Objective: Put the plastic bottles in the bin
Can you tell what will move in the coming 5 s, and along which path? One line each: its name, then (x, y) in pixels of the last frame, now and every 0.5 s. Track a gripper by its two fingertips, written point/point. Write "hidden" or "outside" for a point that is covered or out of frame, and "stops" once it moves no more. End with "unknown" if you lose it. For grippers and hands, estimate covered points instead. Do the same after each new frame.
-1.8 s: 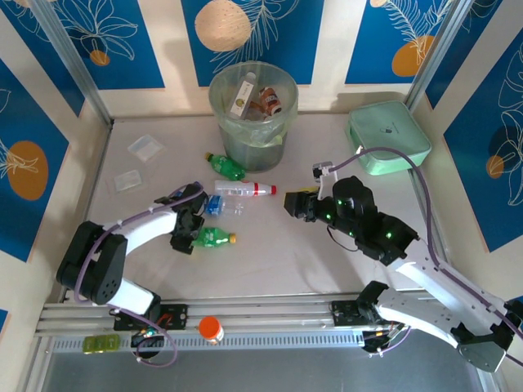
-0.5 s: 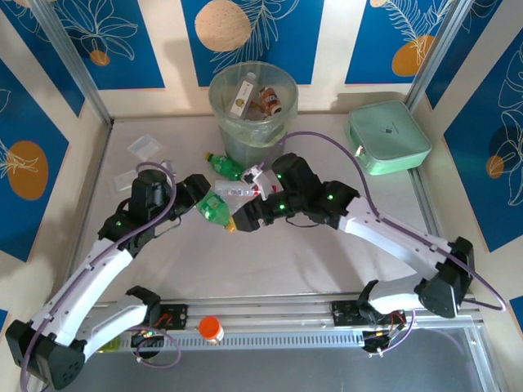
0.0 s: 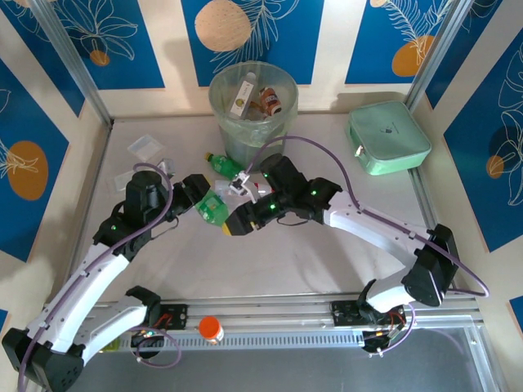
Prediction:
green bottle with yellow cap: (213, 209) (213, 208) (225, 178) (263, 90) (262, 70) (263, 91) (263, 99) stops
robot's left gripper: (197, 190)/(207, 181) (198, 188)/(208, 179) (175, 181)/(197, 169) (161, 185)/(188, 178) (158, 187)/(187, 180) (155, 186)/(186, 180) (155, 186)/(186, 179) (163, 191)/(194, 183) (158, 204)/(185, 187) (163, 186)/(191, 182) (174, 189)/(200, 191)
robot's right gripper: (224, 230)/(232, 225) (226, 230)/(228, 229) (239, 208)/(242, 207) (260, 123)/(265, 124) (257, 96)/(262, 98) (252, 97)/(266, 102) (253, 89)/(267, 94) (265, 88)/(277, 89) (282, 157)/(295, 156) (292, 190)/(305, 188) (292, 192)/(305, 190)

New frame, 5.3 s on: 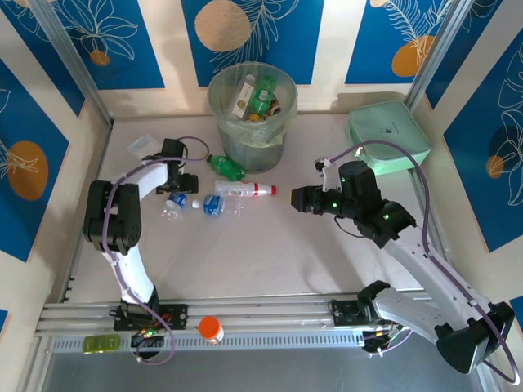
clear bottle with blue cap: (177, 201) (191, 199) (205, 197) (216, 197) (217, 200) (219, 197) (249, 141) (270, 106) (273, 105) (274, 106) (269, 111)
robot's left gripper: (169, 190)/(191, 189) (173, 193)/(188, 191) (175, 162)/(190, 158) (224, 180)/(234, 188) (228, 185)/(237, 194) (226, 183)/(240, 198) (160, 166)/(192, 175) (162, 179)/(196, 187) stops
robot's right gripper: (292, 194)/(305, 192) (292, 193)/(305, 192) (287, 187)/(299, 185) (258, 174)/(269, 174) (223, 182)/(235, 178) (228, 184)/(229, 183) (260, 130)/(264, 130) (298, 63)/(303, 65) (289, 76)/(294, 76) (273, 88)/(279, 87) (262, 99)/(279, 96)

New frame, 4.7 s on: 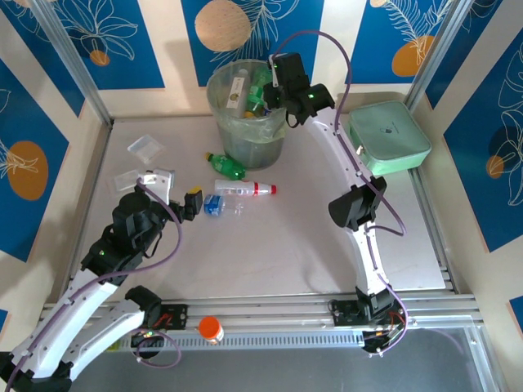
robot's left gripper: (163, 179)/(197, 187) (162, 179)/(195, 186) (159, 179)/(193, 185) (159, 180)/(193, 186) (171, 201)/(199, 186) (180, 217)/(196, 192) (192, 217)/(201, 195) (198, 213)/(202, 202) (188, 188)/(192, 181) (215, 162)/(219, 160) (224, 166)/(226, 166)
robot's right gripper: (272, 93)/(277, 91) (263, 91)/(280, 89) (270, 89)/(272, 89) (272, 98)/(273, 98) (296, 111)/(308, 112) (311, 168)/(322, 169) (313, 182)/(324, 182) (313, 182)/(323, 182) (290, 195)/(303, 194) (249, 199)/(267, 189) (224, 203)/(232, 198)

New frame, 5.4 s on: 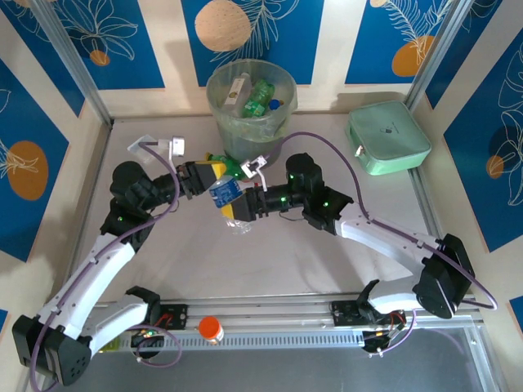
clear bottle with blue label and white cap: (230, 201) (255, 164) (280, 127) (306, 91) (292, 87) (278, 84) (265, 80) (268, 81) (272, 83) stops
robot's left gripper: (223, 165)/(224, 166) (222, 167)/(224, 168) (188, 154)/(206, 161) (188, 180)/(210, 184) (189, 192)/(212, 197) (190, 191)/(214, 198) (187, 190)/(212, 197) (183, 189)/(210, 195) (179, 188)/(208, 186) (187, 185)/(206, 165) (208, 176)/(220, 156)
robot's right gripper: (222, 209)/(227, 204) (227, 208)/(229, 204) (244, 192)/(248, 189) (300, 99)/(311, 100) (284, 63)/(295, 64) (268, 82)/(280, 80) (260, 83)/(280, 77) (272, 79)/(283, 78) (272, 79)/(286, 78) (297, 109)/(314, 110) (303, 177)/(317, 178)

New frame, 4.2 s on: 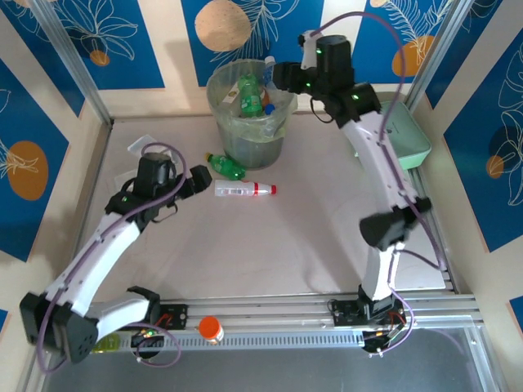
green bottle with yellow cap: (226, 167) (226, 167) (226, 167) (224, 160) (221, 149) (218, 137) (247, 155) (250, 157) (252, 159) (253, 150) (244, 128)
robot's left gripper: (180, 187)/(205, 175) (196, 180)/(213, 159) (213, 173)/(223, 154) (222, 169)/(228, 154) (215, 165)/(222, 153) (214, 134)/(223, 128) (247, 148)/(250, 147) (252, 150)/(252, 148) (252, 153)/(254, 152) (258, 158)/(259, 158) (237, 131)/(243, 131)
robot's right gripper: (278, 71)/(297, 70) (298, 148)/(313, 150) (311, 179)/(325, 180) (311, 181)/(325, 182) (310, 182)/(324, 182) (278, 192)/(296, 189) (257, 172)/(269, 170) (251, 175)/(254, 172) (255, 177)/(257, 175) (255, 170)/(257, 168) (272, 172)/(279, 168)

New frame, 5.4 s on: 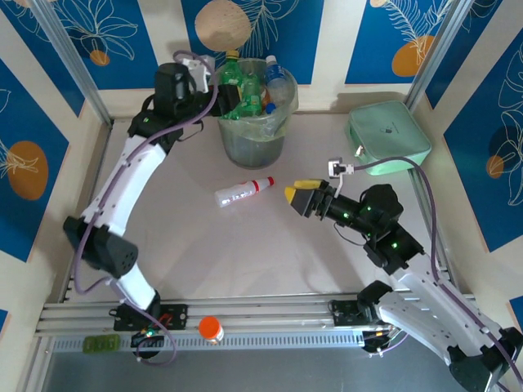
robot's left gripper: (226, 94)/(238, 92) (223, 85)/(236, 85) (217, 87)/(239, 87) (212, 76)/(237, 77) (219, 77)/(232, 78) (214, 81)/(234, 82) (205, 97)/(230, 101) (195, 160)/(223, 168) (209, 164)/(234, 176) (224, 178)/(245, 191) (231, 185)/(249, 198)
robot's right gripper: (287, 187)/(296, 182) (294, 200)/(305, 193) (296, 201)/(307, 195) (296, 198)/(308, 193) (297, 198)/(309, 193) (300, 197)/(313, 191) (297, 198)/(310, 193) (286, 202)/(300, 198) (292, 196)/(306, 192) (310, 193)/(325, 190) (314, 192)/(328, 191)

